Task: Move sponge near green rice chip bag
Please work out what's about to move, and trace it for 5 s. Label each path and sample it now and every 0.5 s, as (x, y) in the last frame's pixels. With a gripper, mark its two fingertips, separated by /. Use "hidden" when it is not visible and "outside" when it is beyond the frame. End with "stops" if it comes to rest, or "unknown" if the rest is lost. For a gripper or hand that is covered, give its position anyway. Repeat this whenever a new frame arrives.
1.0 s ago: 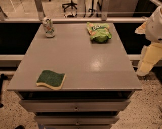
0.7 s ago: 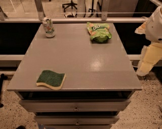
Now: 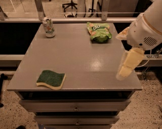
green and yellow sponge: (51, 80) (51, 80) (51, 80) (51, 80) (51, 80) (51, 80) (54, 76) (60, 71) (61, 70) (71, 63) (83, 55)
robot gripper: (120, 78)/(116, 38) (99, 86)/(98, 44) (87, 92)/(86, 48) (73, 94)/(77, 53) (58, 96)/(67, 58) (49, 94)/(59, 64) (52, 86)/(59, 65) (57, 79)/(63, 63) (59, 77)/(64, 63) (69, 69)/(74, 56) (81, 60)/(87, 48)

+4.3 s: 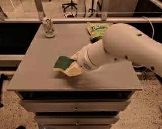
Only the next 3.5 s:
green and yellow sponge: (67, 66) (79, 58) (91, 49) (102, 43) (106, 43) (109, 45) (110, 48) (110, 48)
robot gripper: (65, 72)/(70, 59) (77, 63)/(82, 51) (89, 54)/(95, 43) (99, 47)/(106, 37) (104, 47)/(110, 38) (105, 49)/(114, 39) (102, 55)/(118, 38) (104, 56)/(122, 36)

